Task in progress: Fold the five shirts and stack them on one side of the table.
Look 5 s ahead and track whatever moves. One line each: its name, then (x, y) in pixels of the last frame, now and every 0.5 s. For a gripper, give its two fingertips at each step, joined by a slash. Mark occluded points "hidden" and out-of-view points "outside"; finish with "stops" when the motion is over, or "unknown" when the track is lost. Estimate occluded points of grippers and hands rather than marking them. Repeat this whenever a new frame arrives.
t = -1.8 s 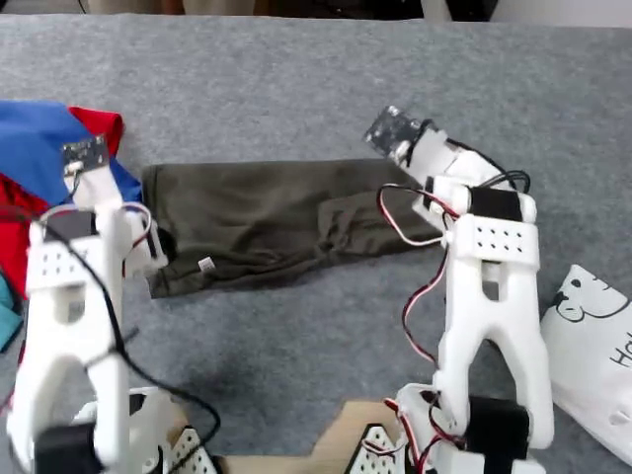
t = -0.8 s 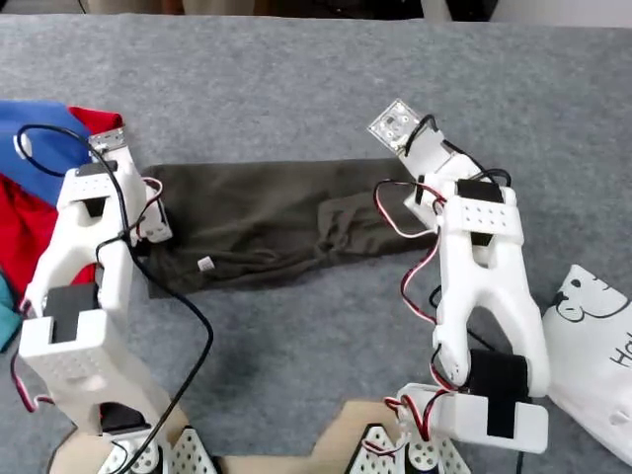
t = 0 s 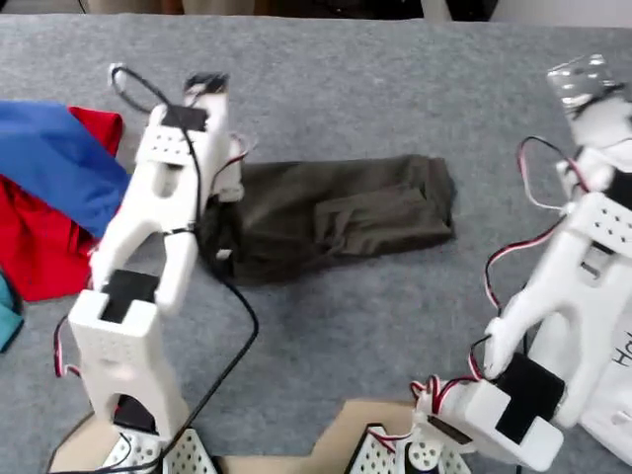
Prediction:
dark olive shirt: (322, 213) (354, 211) (363, 210) (373, 210) (377, 209) (378, 209) (379, 208) (379, 209) (381, 210) (385, 213) (387, 214)
left gripper: (216, 204)/(226, 203) (322, 197)/(332, 196) (367, 205)/(377, 204) (412, 214)/(422, 213) (388, 194)/(402, 191) (346, 168)/(365, 161) (301, 161)/(319, 149) (269, 163)/(282, 153) stops
right gripper: (575, 199)/(561, 180) (589, 201)/(577, 182) (589, 201)/(577, 182) (589, 201)/(577, 182) (561, 198)/(548, 179) (526, 193)/(512, 175) (421, 185)/(408, 166) (379, 199)/(363, 182) (400, 222)/(384, 207) (449, 237)/(434, 225) (468, 236)/(454, 223)

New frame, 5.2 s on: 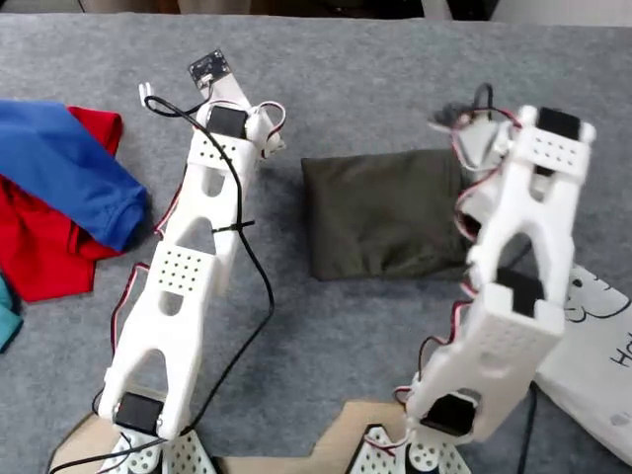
dark olive shirt: (388, 214) (388, 214) (388, 215) (388, 215) (388, 215) (387, 217) (389, 221) (389, 221) (388, 219) (393, 214) (406, 209)
left gripper: (270, 162)/(283, 152) (287, 172)/(300, 164) (318, 171)/(331, 165) (332, 184)/(345, 180) (315, 180)/(328, 175) (314, 182)/(327, 177) (314, 182)/(327, 177) (301, 174)/(315, 167) (291, 169)/(311, 154) stops
right gripper: (476, 235)/(462, 222) (436, 168)/(423, 150) (432, 148)/(418, 131) (461, 154)/(447, 136) (455, 188)/(440, 171) (436, 247)/(422, 235) (462, 249)/(448, 236) (467, 270)/(451, 253) (433, 268)/(416, 255) (438, 246)/(427, 238) (459, 226)/(449, 218)

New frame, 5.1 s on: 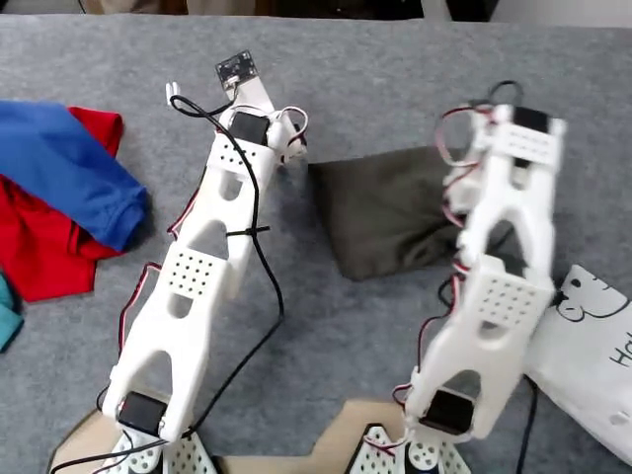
dark olive shirt: (409, 208) (531, 255) (599, 344) (606, 355) stops
blue shirt: (59, 166) (59, 166) (59, 166) (59, 166) (59, 166) (55, 167) (40, 171) (53, 165) (78, 179) (91, 184) (89, 186)
left gripper: (286, 167)/(307, 152) (286, 167)/(307, 152) (286, 167)/(307, 152) (278, 164)/(299, 150) (210, 153)/(232, 142) (61, 164)/(81, 152) (12, 171)/(23, 164) (64, 117)/(77, 106) (190, 118)/(211, 104) (79, 155)/(102, 140) (68, 173)/(79, 166)
right gripper: (463, 222)/(453, 214) (571, 280)/(565, 269) (630, 400)/(630, 387) (630, 409)/(630, 391) (613, 362)/(610, 337) (530, 297)/(515, 262) (509, 290)/(494, 256) (503, 304)/(488, 270) (499, 311)/(484, 277) stops

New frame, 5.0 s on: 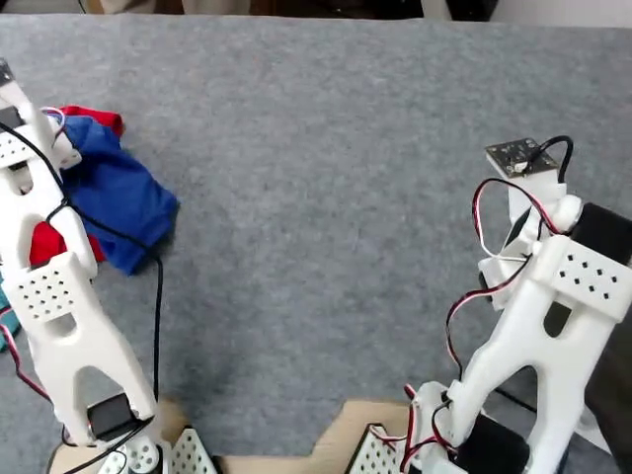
blue shirt: (89, 186) (183, 161) (299, 197) (323, 203) (322, 198) (322, 194) (322, 194) (312, 192) (286, 199) (285, 195) (308, 171)
left gripper: (68, 173)/(79, 166) (192, 125)/(205, 120) (295, 171)/(313, 166) (289, 184)/(310, 170) (257, 182)/(279, 158) (225, 181)/(249, 146) (233, 175)/(246, 164) (207, 147)/(219, 138) (158, 103)/(178, 74) (130, 108)/(148, 77) (156, 139)/(173, 113)
right gripper: (497, 309)/(481, 276) (497, 309)/(481, 276) (503, 285)/(486, 254) (495, 249)/(479, 220) (482, 211)/(468, 186) (470, 173)/(457, 151) (467, 166)/(455, 144) (459, 152)/(444, 129) (349, 221)/(331, 204) (313, 238)/(301, 227) (362, 200)/(351, 189)

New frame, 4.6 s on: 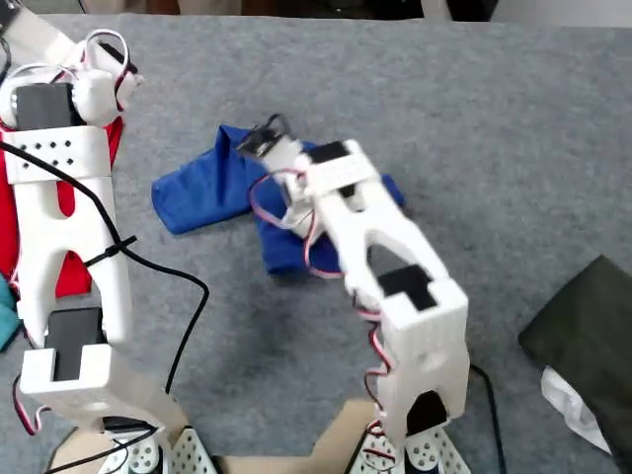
blue shirt: (284, 195) (314, 165) (339, 142) (343, 141) (342, 141) (342, 141) (341, 138) (341, 136) (341, 136) (339, 138) (335, 145)
left gripper: (124, 109)/(142, 78) (163, 147)/(181, 122) (200, 179)/(217, 158) (226, 172)/(240, 155) (221, 138)/(236, 122) (215, 140)/(230, 124) (217, 153)/(229, 141) stops
right gripper: (306, 242)/(295, 231) (376, 189)/(365, 178) (436, 147)/(425, 134) (443, 154)/(429, 133) (441, 167)/(426, 144) (393, 181)/(375, 162) (406, 158)/(392, 141) (426, 142)/(413, 125) (408, 147)/(393, 128) (412, 146)/(400, 130) (407, 139)/(395, 126)

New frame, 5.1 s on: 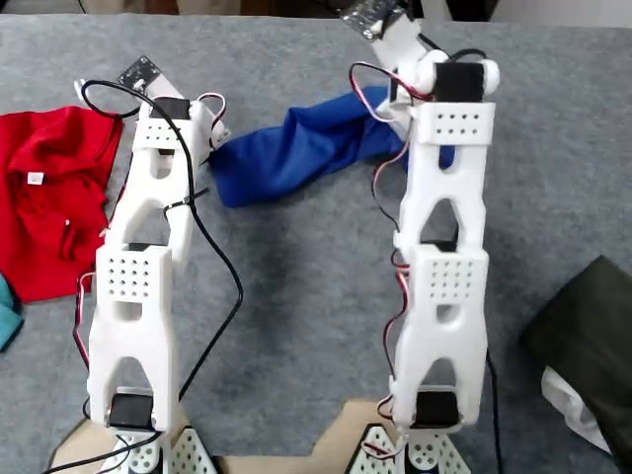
blue shirt: (334, 147) (334, 170) (337, 187) (345, 179) (350, 176) (354, 176) (357, 176) (355, 172) (353, 169) stops
right gripper: (405, 137)/(393, 124) (402, 187)/(390, 175) (412, 200)/(400, 189) (416, 179)/(403, 165) (408, 174)/(393, 159) (396, 175)/(380, 160) (385, 176)/(367, 160) (393, 167)/(377, 151) (402, 158)/(387, 143) (409, 159)/(395, 145) (415, 157)/(401, 143)

